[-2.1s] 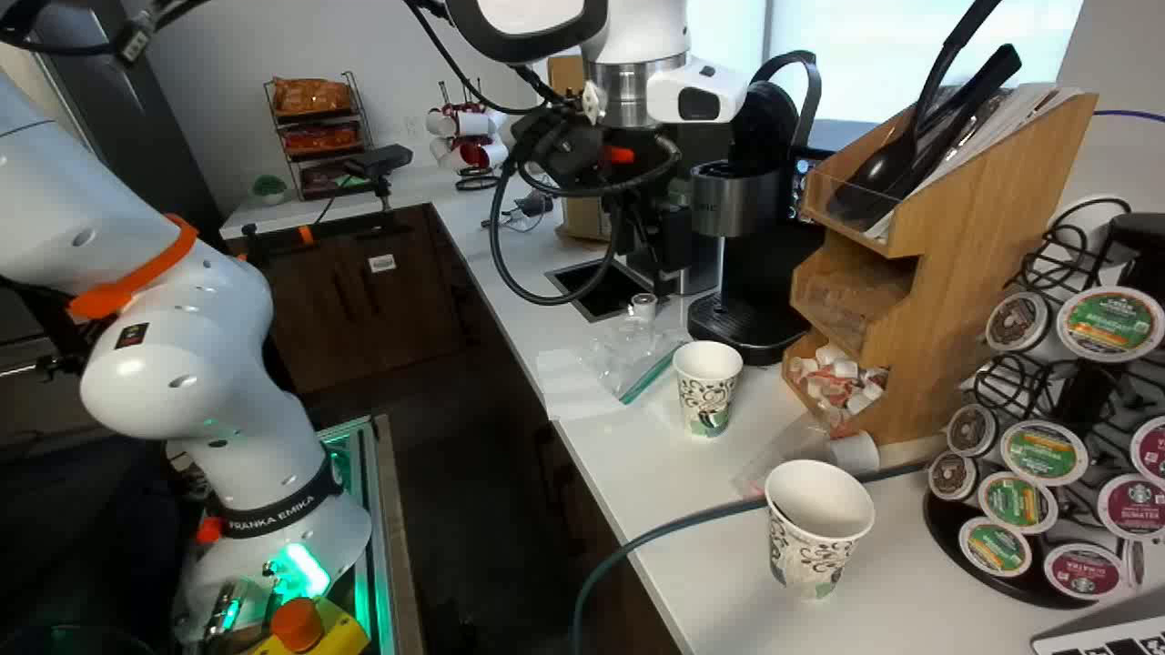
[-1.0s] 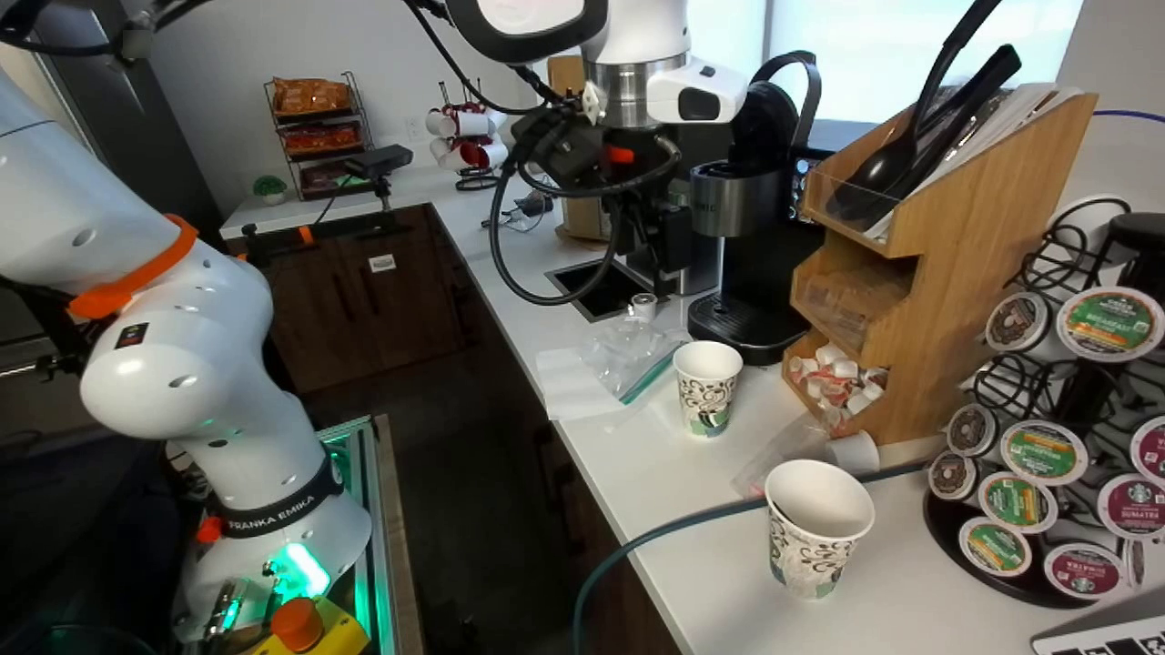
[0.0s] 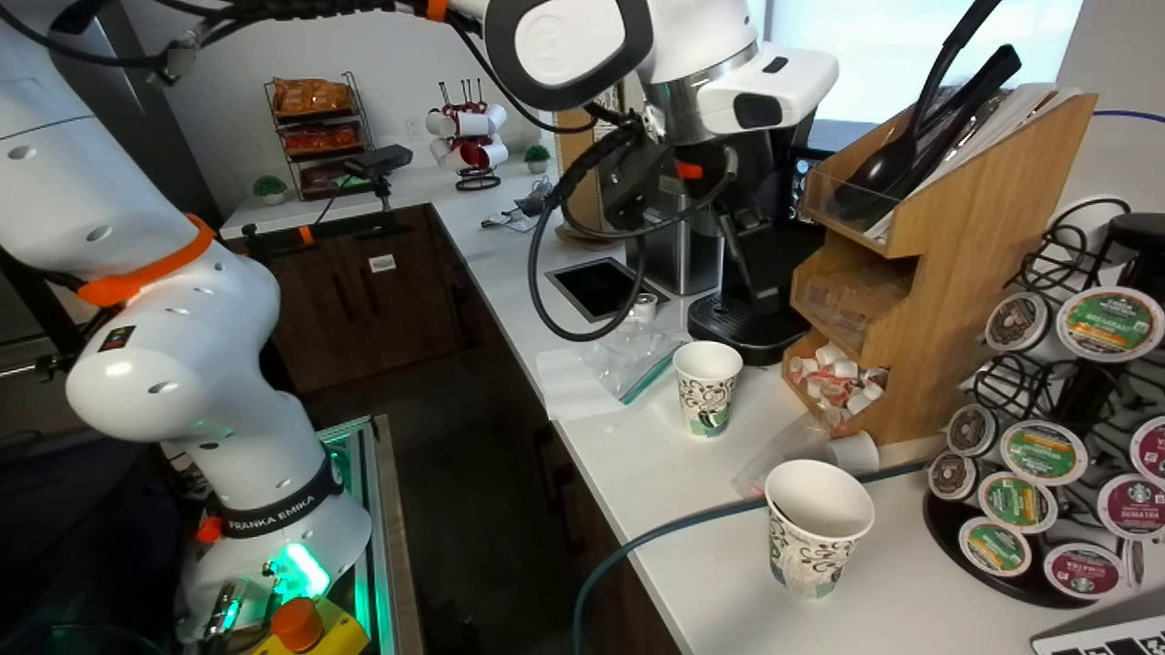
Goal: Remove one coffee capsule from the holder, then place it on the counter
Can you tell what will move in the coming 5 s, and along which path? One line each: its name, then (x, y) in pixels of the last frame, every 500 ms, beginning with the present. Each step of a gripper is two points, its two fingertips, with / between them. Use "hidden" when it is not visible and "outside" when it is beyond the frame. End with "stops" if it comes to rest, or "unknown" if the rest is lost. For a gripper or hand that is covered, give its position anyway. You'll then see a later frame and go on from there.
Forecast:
gripper: (767, 310)/(740, 263) (891, 294)/(860, 245) (907, 292)/(875, 244) (997, 348)/(978, 283) (1010, 299)/(988, 245) (995, 258)/(980, 211) (979, 311)/(967, 264) (958, 346)/(940, 298) (1006, 312)/(975, 274) (1024, 323)/(986, 291) (1035, 345)/(1003, 312)

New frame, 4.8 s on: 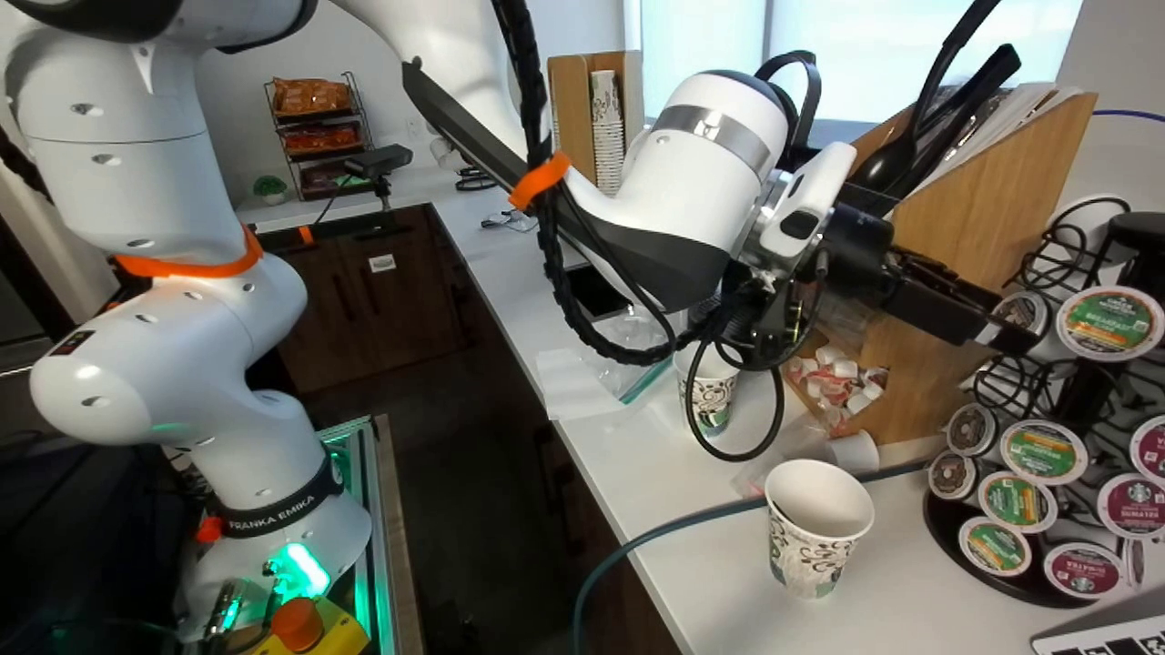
gripper: (1029, 342)/(994, 307) (1042, 334)/(1013, 305) (1045, 327)/(1023, 305) (1029, 327)/(999, 293) (1026, 323)/(1005, 290) (1024, 317)/(1012, 292) (1008, 324)/(999, 287) (1011, 307)/(1007, 290) (1006, 298)/(1005, 294) (1003, 315)/(997, 292) (986, 326)/(980, 292)

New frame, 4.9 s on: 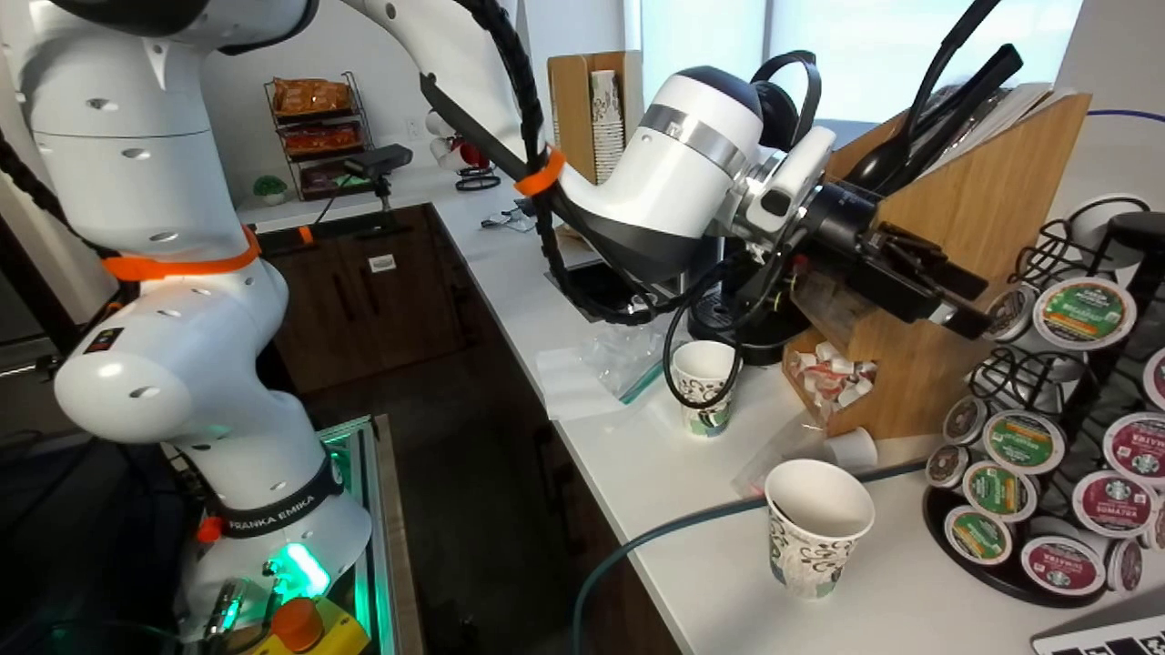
brown-lidded coffee capsule: (1019, 313) (1019, 313) (1019, 313) (1019, 313) (1019, 313) (1018, 310) (1007, 305) (942, 319) (859, 340) (776, 361) (730, 395)
gripper: (987, 325)/(981, 291) (1001, 321)/(991, 288) (1014, 305)/(992, 269) (1014, 319)/(991, 277) (1016, 321)/(992, 282) (1021, 319)/(1005, 294) (1017, 317)/(1002, 292) (966, 269)/(952, 249) (860, 254)/(843, 239) (775, 351)/(754, 333) (736, 380)/(715, 359)

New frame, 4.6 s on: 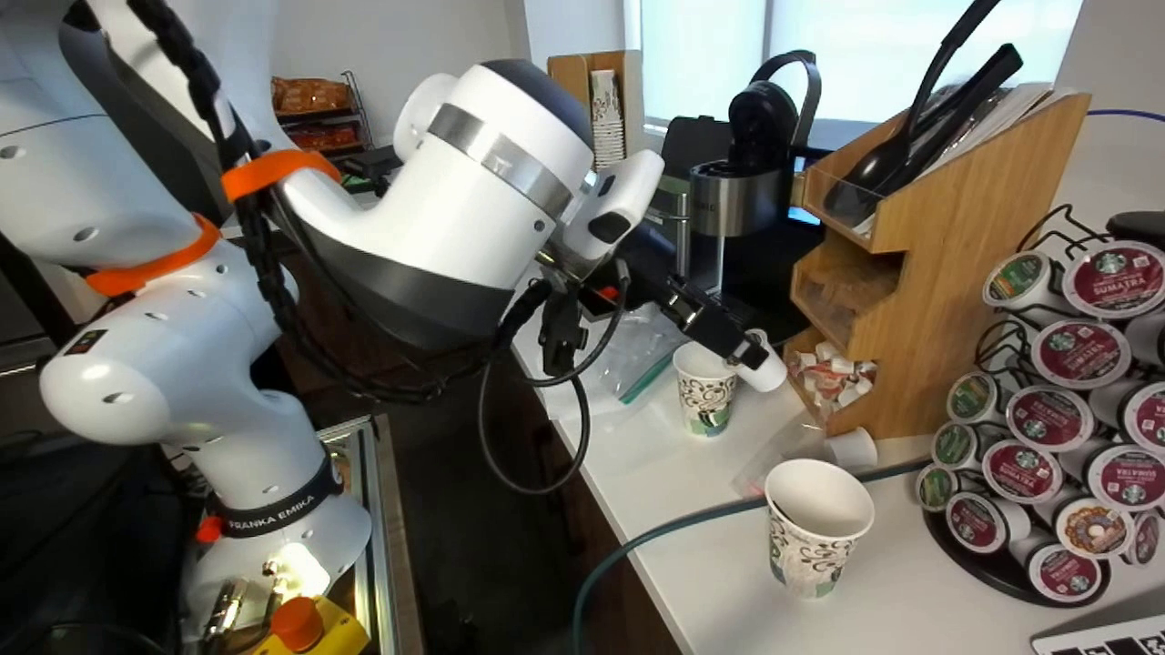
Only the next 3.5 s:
brown-lidded coffee capsule: (759, 366) (723, 402) (686, 438) (657, 467) stops
gripper: (759, 359)/(738, 340) (736, 383)/(715, 361) (728, 398)/(707, 377) (658, 472)/(635, 447) (662, 463)/(634, 437) (669, 456)/(643, 430) (672, 466)/(635, 427) (679, 442)/(631, 394)

